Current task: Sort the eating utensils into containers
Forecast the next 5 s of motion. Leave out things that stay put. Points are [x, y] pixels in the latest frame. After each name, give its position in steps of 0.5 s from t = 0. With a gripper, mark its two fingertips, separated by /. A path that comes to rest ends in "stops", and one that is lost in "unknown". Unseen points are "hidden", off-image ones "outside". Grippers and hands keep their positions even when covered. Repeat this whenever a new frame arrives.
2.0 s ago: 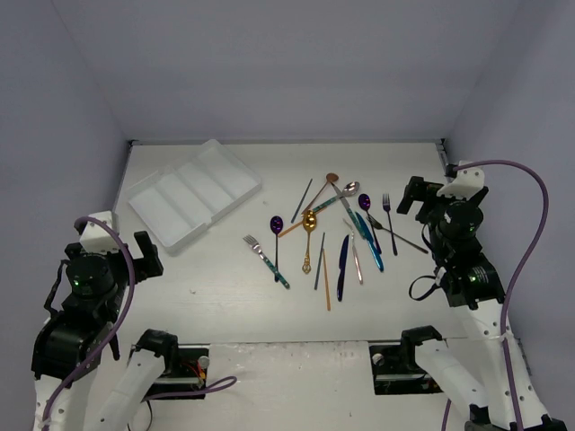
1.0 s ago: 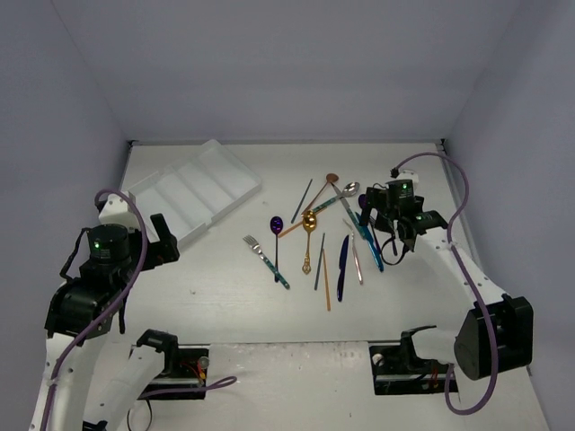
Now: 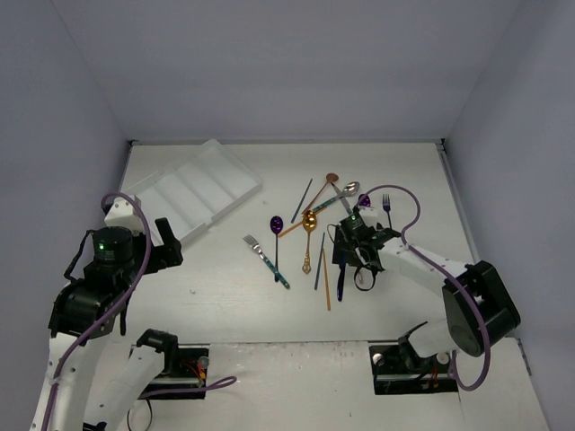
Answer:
pink-handled silver fork: [354, 251] [355, 251] [357, 251] [358, 251] [359, 251] [360, 247] [325, 206] [307, 192] [305, 193] [306, 193] [218, 189]
robot's left gripper: [140, 250]/[179, 242] [141, 251]/[180, 243] [143, 251]/[182, 243] [145, 251]/[184, 243] [149, 251]/[187, 243] [152, 252]/[188, 242] [177, 224]/[209, 211] [261, 189]/[291, 185] [293, 188]/[316, 186] [303, 185]/[308, 184] [231, 183]/[235, 181]
robot's right gripper: [340, 259]/[367, 262] [344, 263]/[365, 266] [357, 251]/[376, 254] [362, 254]/[374, 256] [358, 258]/[369, 259] [361, 261]/[364, 261] [330, 216]/[333, 215] [307, 208]/[309, 207] [306, 210]/[309, 209] [307, 212]/[309, 212] [303, 221]/[328, 214]

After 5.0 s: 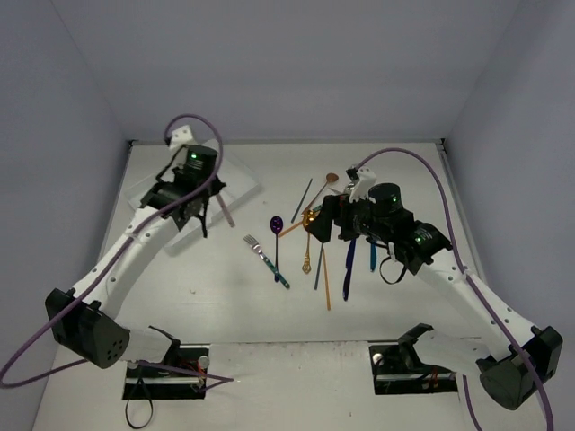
pink-handled silver fork: [212, 189] [155, 204] [153, 219] stops
green-handled silver fork: [266, 260] [266, 260] [266, 260] [266, 260] [266, 260] [266, 260] [264, 261] [240, 230] [166, 196] [164, 214] [164, 214]
robot's left gripper: [209, 181]/[214, 179] [150, 204]/[153, 201] [142, 216]/[157, 206] [223, 213]/[244, 203] [261, 258]/[279, 249] [263, 261]/[273, 255] [262, 261]/[266, 259] [224, 210]/[227, 208] [159, 204]/[162, 202] [150, 212]/[163, 204] [178, 189]/[202, 178]
robot's right gripper: [307, 227]/[334, 220] [327, 233]/[358, 230] [339, 239]/[370, 240] [341, 241]/[372, 242] [344, 241]/[376, 242] [344, 245]/[375, 245] [344, 246]/[375, 246] [344, 246]/[375, 245] [348, 237]/[379, 239] [359, 222]/[391, 227] [385, 212]/[408, 218]

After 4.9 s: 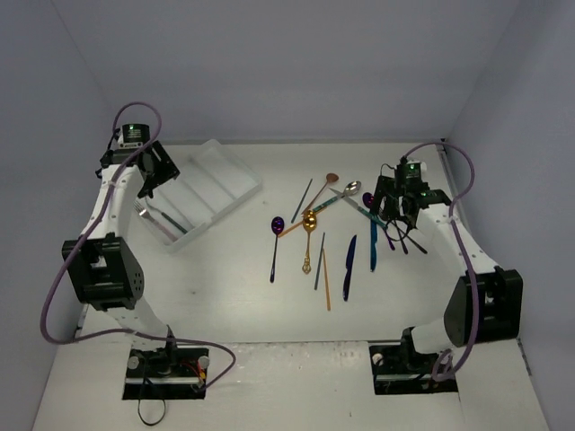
black fork: [400, 228] [400, 228] [400, 228] [400, 228] [398, 230] [391, 228] [379, 207] [333, 210] [316, 218] [311, 223] [289, 220]
robot's left gripper: [154, 192]/[176, 178] [198, 216]/[222, 209] [203, 223]/[228, 217] [206, 221]/[231, 215] [207, 223]/[232, 217] [209, 224]/[233, 219] [217, 211]/[241, 206] [269, 186]/[289, 184] [299, 185]/[317, 189] [294, 191]/[306, 194] [286, 193]/[289, 193]
robot's right gripper: [377, 211]/[404, 217] [393, 220]/[411, 224] [402, 226]/[419, 226] [405, 237]/[421, 237] [392, 234]/[405, 232] [388, 231]/[390, 231] [384, 211]/[386, 210] [329, 211]/[331, 211] [310, 226]/[312, 225] [310, 226]/[312, 225] [301, 226]/[321, 220]

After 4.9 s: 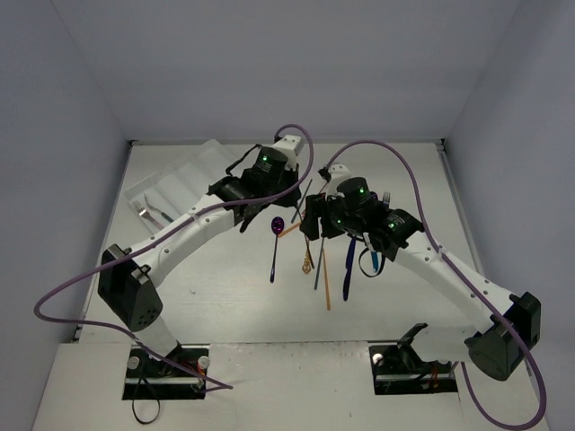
black fork: [301, 223] [207, 201] [159, 202] [161, 215] hidden hidden hidden hidden [162, 215] stops
purple fork: [385, 221] [385, 221] [385, 221] [385, 221] [385, 221] [385, 221] [384, 220] [385, 196] [376, 180] [347, 198] [341, 203]
robot's left gripper: [295, 194]/[298, 194] [177, 171]/[180, 170] [149, 187]/[152, 186] [129, 179]/[153, 174] [180, 195]/[210, 192] [186, 228]/[216, 225] [191, 228]/[220, 226] [205, 217]/[233, 216] [259, 185]/[285, 185] [306, 169]/[331, 174] [329, 170]/[340, 173]
robot's right gripper: [302, 226]/[319, 221] [318, 227]/[339, 223] [336, 224]/[358, 222] [346, 220]/[368, 220] [376, 213]/[390, 217] [383, 213]/[394, 216] [384, 217]/[387, 218] [398, 202]/[400, 202] [370, 169]/[372, 168] [344, 193]/[346, 193] [338, 198]/[340, 197]

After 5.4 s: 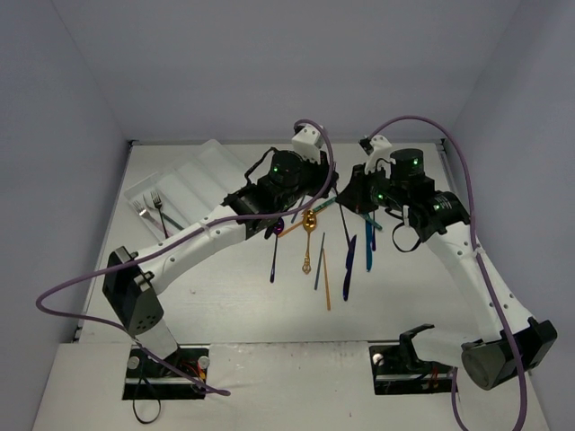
purple fork: [341, 204] [278, 190] [185, 188] [155, 201] [164, 214] stops
dark purple spoon: [275, 247] [275, 247] [275, 247] [275, 247] [275, 247] [275, 247] [275, 247] [276, 247] [266, 226] [248, 188] [229, 160]
robot's left gripper: [332, 173]/[336, 174] [299, 166]/[302, 167] [152, 163]/[155, 162] [147, 203]/[160, 198] [186, 177]/[209, 175] [266, 225]/[283, 228] [272, 236]/[282, 238] [273, 240]/[279, 240] [270, 241]/[272, 241] [245, 164]/[248, 163] [218, 153]/[219, 152]
robot's right gripper: [337, 199]/[338, 198] [325, 202]/[349, 194] [333, 214]/[359, 208] [335, 215]/[361, 210] [343, 216]/[372, 212] [350, 223]/[379, 220] [353, 225]/[382, 222] [354, 226]/[383, 223] [354, 226]/[383, 223] [357, 226]/[387, 224] [358, 227]/[389, 225]

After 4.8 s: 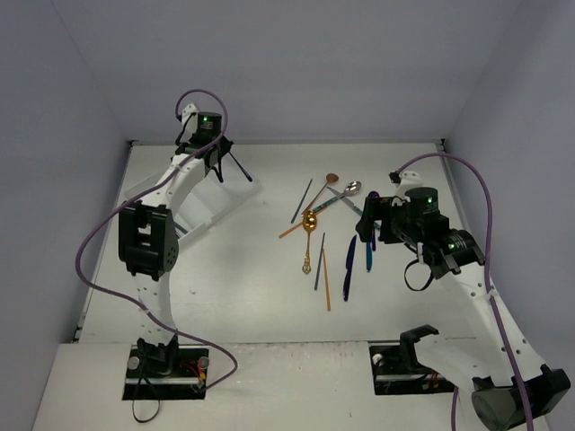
dark purple spoon: [231, 155] [226, 168] stops
ornate gold spoon: [308, 240] [308, 240] [308, 240] [308, 240] [308, 240] [304, 232] [282, 211] [255, 186] [235, 168] hidden [235, 168]
robot's left gripper: [222, 147]/[224, 145] [216, 158]/[226, 148] [257, 165]/[275, 160] [297, 230]/[312, 233] [302, 237]/[311, 238] [303, 236]/[305, 236] [234, 150]/[237, 149] [224, 167]/[229, 163] [217, 155]/[234, 145] [245, 203]/[267, 203] [239, 225]/[262, 226]
robot's right gripper: [358, 226]/[388, 224] [360, 227]/[391, 226] [361, 226]/[392, 225] [362, 225]/[392, 224] [361, 226]/[392, 224] [362, 227]/[393, 225] [362, 226]/[393, 225] [367, 225]/[398, 227] [370, 210]/[397, 214] [368, 215]/[382, 218] [375, 206]/[383, 207]

